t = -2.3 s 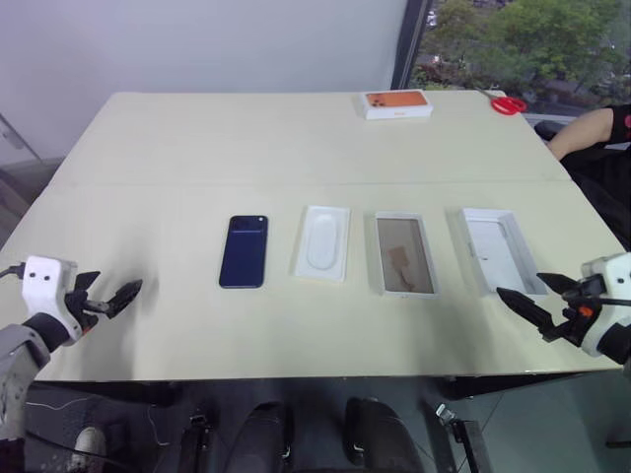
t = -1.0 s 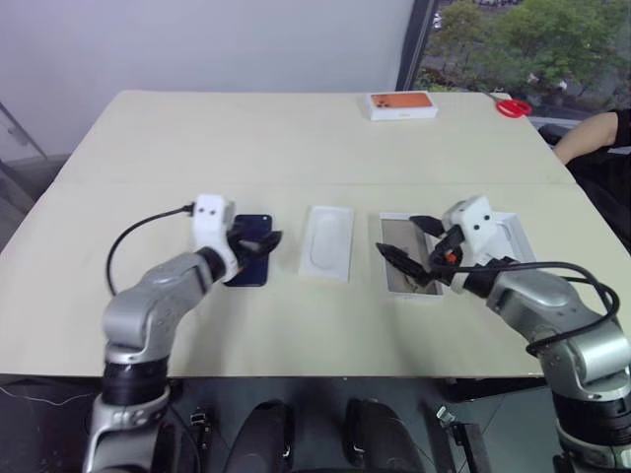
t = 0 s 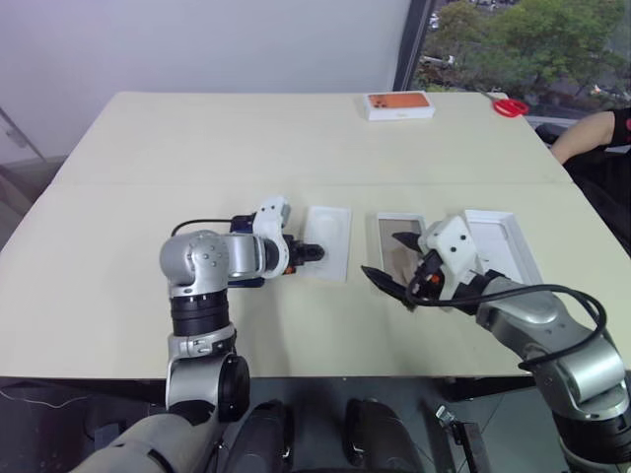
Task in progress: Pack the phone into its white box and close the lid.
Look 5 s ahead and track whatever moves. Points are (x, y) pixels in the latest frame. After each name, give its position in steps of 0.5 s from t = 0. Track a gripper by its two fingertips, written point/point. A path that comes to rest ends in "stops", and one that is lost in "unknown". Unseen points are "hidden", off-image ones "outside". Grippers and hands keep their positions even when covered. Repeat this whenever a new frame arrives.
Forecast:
white insert tray: (323, 242) (325, 233) (369, 230) (379, 235) (387, 237) (399, 239) (404, 230) (414, 235) (416, 251) (410, 254) (408, 253)
left gripper: (324, 252)/(312, 253) (312, 247)/(307, 248) (352, 243)/(348, 244) (362, 244)/(359, 246) (370, 246)/(367, 247) (381, 247)/(377, 249) (386, 239)/(382, 241) (395, 245)/(391, 246) (403, 254)/(395, 254) (367, 238)/(347, 234) (322, 242)/(297, 222)
right gripper: (361, 266)/(391, 235) (380, 266)/(413, 235) (427, 266)/(465, 237) (442, 268)/(482, 240) (443, 269)/(483, 240) (443, 269)/(482, 240) (443, 269)/(482, 240) (442, 269)/(482, 240) (441, 268)/(481, 240) (434, 257)/(455, 242) (419, 242)/(422, 239)

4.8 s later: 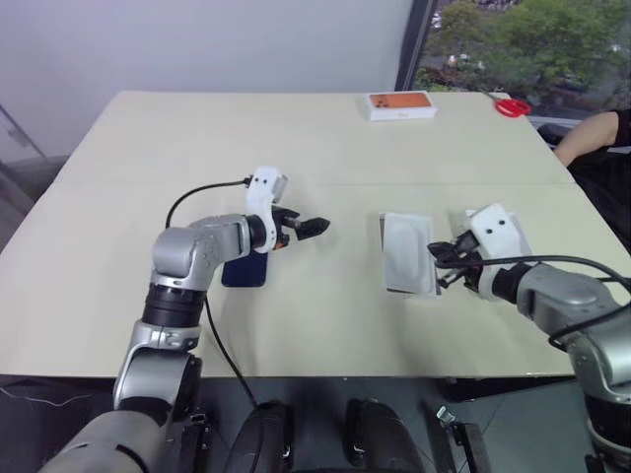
dark blue phone: (245, 251) (245, 251) (245, 251) (245, 251) (245, 251) (245, 251) (242, 252) (238, 253) (241, 251) (246, 249) (261, 246)
left gripper: (330, 223)/(300, 214) (314, 264)/(294, 233) (314, 276)/(295, 242) (315, 276)/(296, 242) (316, 275)/(298, 242) (304, 264)/(284, 234) (272, 253)/(253, 237) (231, 248)/(217, 250) (241, 253)/(226, 255) (246, 256)/(233, 259) (260, 257)/(251, 260)
right gripper: (427, 247)/(430, 244) (407, 236)/(410, 233) (394, 233)/(397, 230) (397, 237)/(400, 234) (407, 238)/(410, 235) (398, 235)/(400, 232) (343, 246)/(345, 243) (269, 266)/(272, 263) (265, 261)/(268, 258) (268, 261)/(270, 258) (286, 259)/(288, 256)

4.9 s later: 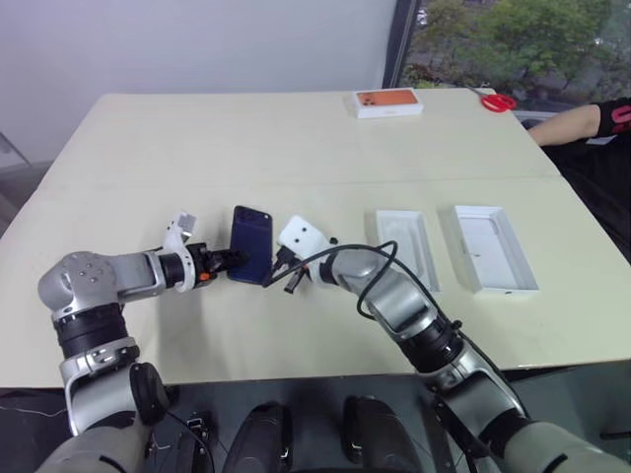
dark blue phone: (250, 245) (303, 247) (355, 248) (398, 248) (403, 250) (411, 254) (414, 256) (414, 256) (411, 256) (404, 256) (402, 256)
left gripper: (250, 257)/(241, 260) (300, 256)/(292, 259) (350, 254)/(343, 257) (393, 253)/(385, 256) (411, 250)/(390, 256) (412, 258)/(383, 261) (322, 226)/(296, 218) (316, 250)/(309, 247) (339, 275)/(336, 272) (367, 294)/(365, 291) (374, 291)/(372, 288)
right gripper: (272, 261)/(274, 258) (341, 253)/(343, 250) (410, 244)/(413, 241) (465, 237)/(468, 235) (464, 237)/(467, 235) (456, 241)/(459, 238) (449, 241)/(452, 238) (444, 250)/(446, 247) (440, 265)/(442, 262) (430, 282)/(432, 279) (427, 287)/(429, 284)

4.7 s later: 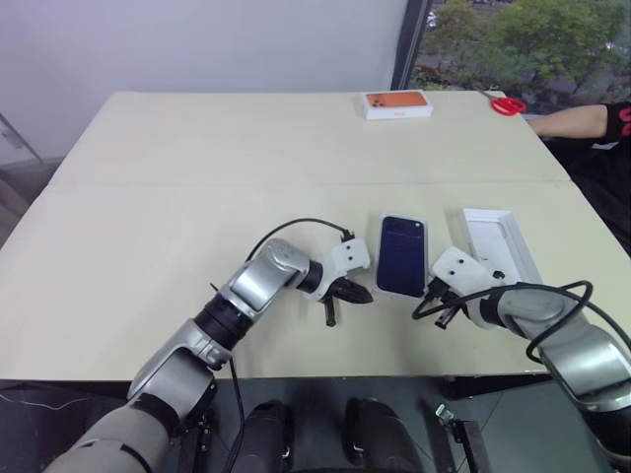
dark blue phone: (401, 256) (403, 256) (403, 259) (399, 265) (397, 268) stops
white box base with brown interior: (401, 258) (403, 258) (403, 261) (400, 267) (398, 270) stops
white box lid with blue phone picture: (502, 252) (502, 252) (502, 252) (502, 252) (502, 252) (502, 252) (503, 252) (466, 199) (389, 224) (345, 254) (363, 258)
left gripper: (374, 300)/(372, 297) (375, 285)/(373, 282) (375, 283)/(373, 280) (372, 298)/(370, 295) (371, 304)/(369, 301) (356, 291)/(354, 289) (329, 271)/(327, 269) (311, 251)/(309, 249) (303, 240)/(301, 238) (311, 240)/(309, 238) (322, 236)/(320, 234)
right gripper: (427, 287)/(429, 284) (428, 287)/(430, 284) (428, 289)/(430, 286) (428, 295)/(430, 292) (430, 299)/(434, 296) (446, 284)/(455, 283) (470, 262)/(479, 265) (447, 219)/(453, 221) (375, 230)/(396, 224) (335, 249)/(365, 255) (381, 241)/(405, 244)

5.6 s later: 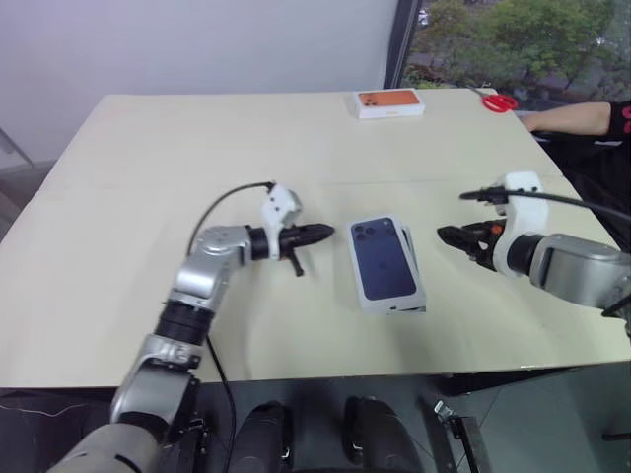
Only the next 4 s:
white box lid with blue phone picture: (385, 263) (389, 264) (390, 266) (395, 266) (402, 264) (403, 266) (401, 268) stops
left gripper: (334, 231)/(332, 229) (340, 267)/(338, 265) (355, 273)/(353, 270) (363, 269)/(361, 267) (370, 266)/(368, 264) (369, 247)/(367, 245) (380, 240)/(378, 238) (375, 236)/(373, 234) (337, 208)/(335, 206)
right gripper: (437, 231)/(452, 231) (434, 254)/(438, 253) (421, 273)/(424, 270) (423, 275)/(426, 272) (429, 274)/(432, 271) (442, 269)/(445, 266) (424, 288)/(427, 285) (411, 293)/(414, 290) (433, 249)/(436, 246)

